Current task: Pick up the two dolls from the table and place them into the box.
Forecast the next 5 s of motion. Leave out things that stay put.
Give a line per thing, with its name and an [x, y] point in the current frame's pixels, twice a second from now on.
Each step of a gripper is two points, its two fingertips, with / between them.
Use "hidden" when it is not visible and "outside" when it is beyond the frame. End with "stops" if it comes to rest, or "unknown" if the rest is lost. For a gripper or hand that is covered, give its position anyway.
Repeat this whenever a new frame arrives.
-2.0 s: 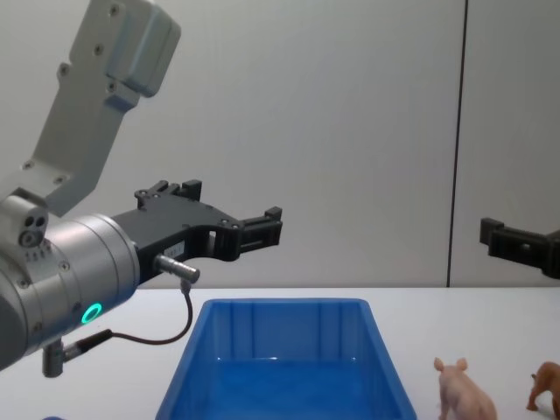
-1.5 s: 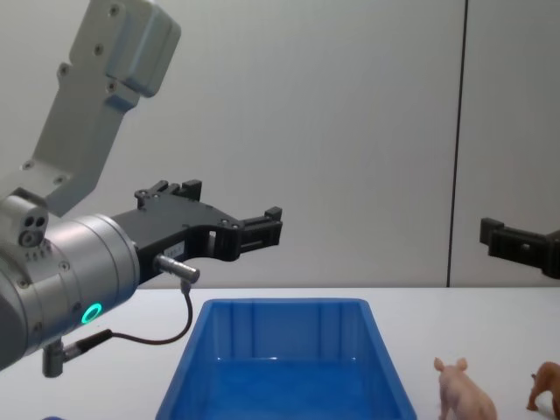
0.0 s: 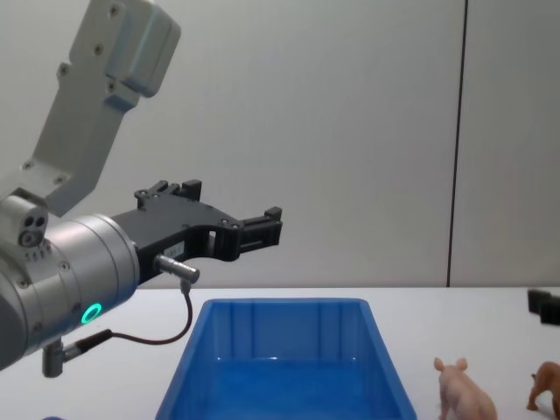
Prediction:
brown toy animal: [555, 391] [555, 391] [555, 391] [551, 362] [497, 282] [404, 312] [305, 373] [245, 409] stops
right gripper: [534, 301]/[558, 289] [543, 347]/[558, 336] [553, 393]/[558, 383] [552, 370]/[558, 360] [490, 289]/[511, 279] [415, 279]/[454, 263] [342, 288]/[397, 267] [325, 297]/[391, 272] [389, 314]/[455, 288] [429, 367]/[496, 343] [437, 404]/[497, 384]

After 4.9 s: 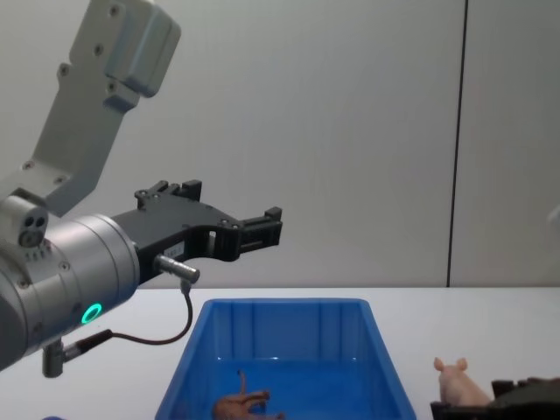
brown toy animal: [245, 409] [245, 409] [245, 409] [245, 409] [245, 409] [233, 409] stops
pink toy pig: [466, 397] [452, 360] [439, 324] [390, 269] [287, 391] [300, 406] stops
left gripper: [193, 187]/[275, 215] [193, 187]/[275, 215] [193, 187]/[275, 215] [193, 187]/[275, 215] [193, 187]/[275, 215] [193, 187]/[275, 215] [193, 187]/[275, 215] [161, 206]/[244, 233] [81, 260]/[171, 280] [35, 346]/[127, 362] [14, 409]/[105, 418]
right gripper: [437, 411]/[501, 390] [433, 374]/[482, 357] [429, 337]/[464, 324] [382, 283]/[413, 271] [307, 296]/[355, 280] [312, 302]/[377, 278] [388, 280]/[454, 260] [429, 267]/[494, 248] [441, 262]/[507, 243] [444, 260]/[510, 242] [445, 259]/[511, 241]

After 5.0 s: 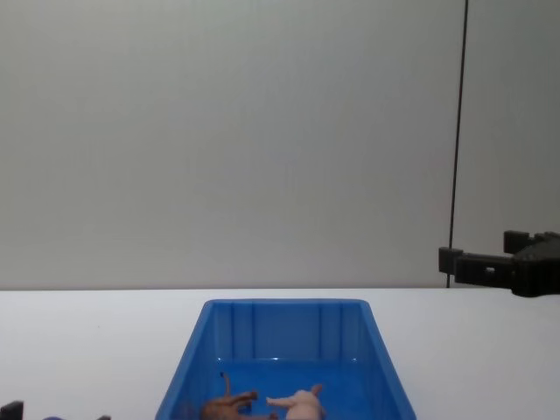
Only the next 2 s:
blue toy figure: [53, 418] [35, 418] [110, 372] [186, 325] [231, 297]
left gripper: [14, 409]/[105, 418] outside outside outside [215, 289]/[257, 301]

